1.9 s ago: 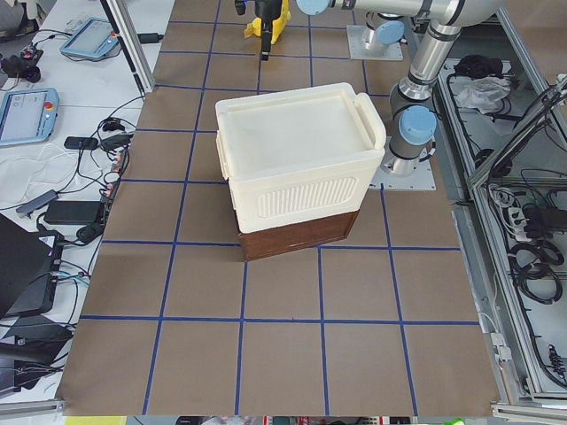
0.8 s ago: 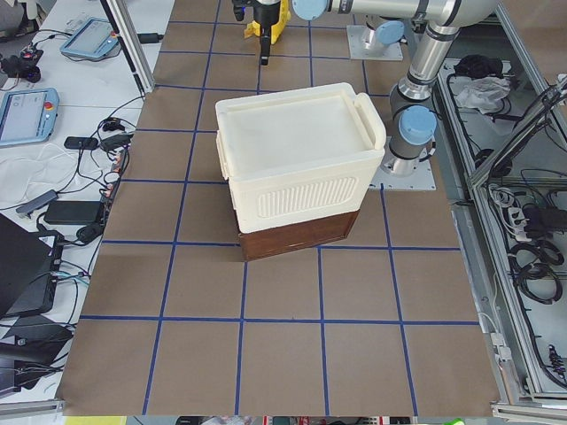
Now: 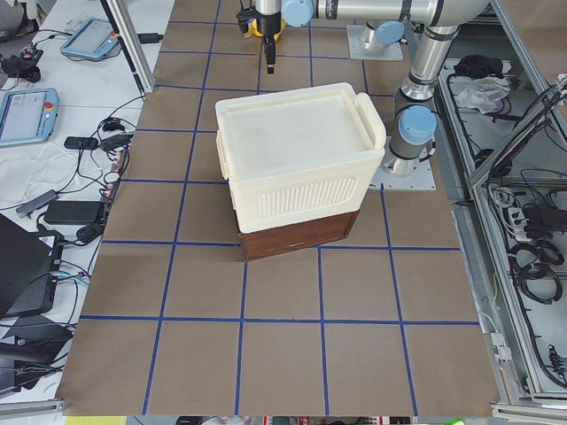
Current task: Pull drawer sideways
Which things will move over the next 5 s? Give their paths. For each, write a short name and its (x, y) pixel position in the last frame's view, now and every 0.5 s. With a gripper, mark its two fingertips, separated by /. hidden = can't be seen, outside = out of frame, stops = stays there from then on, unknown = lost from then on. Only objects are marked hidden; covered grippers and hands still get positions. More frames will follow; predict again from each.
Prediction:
black robot gripper: (270, 73)/(270, 68) (268, 88)/(267, 82) (266, 102)/(265, 96) (267, 115)/(266, 109) (266, 124)/(265, 118) (265, 132)/(264, 126) (265, 140)/(264, 133) (265, 142)/(265, 136) stops

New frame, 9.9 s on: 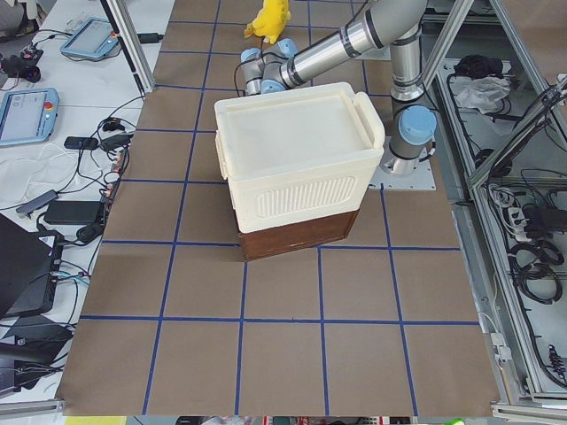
black robot gripper: (265, 138)/(264, 135) (265, 134)/(264, 131) (265, 130)/(264, 127) (265, 126)/(264, 122) (265, 124)/(264, 119) (264, 122)/(263, 117) (265, 111)/(265, 106) (268, 93)/(267, 87) (271, 74)/(270, 69) (272, 65)/(272, 59) (272, 66)/(272, 61)

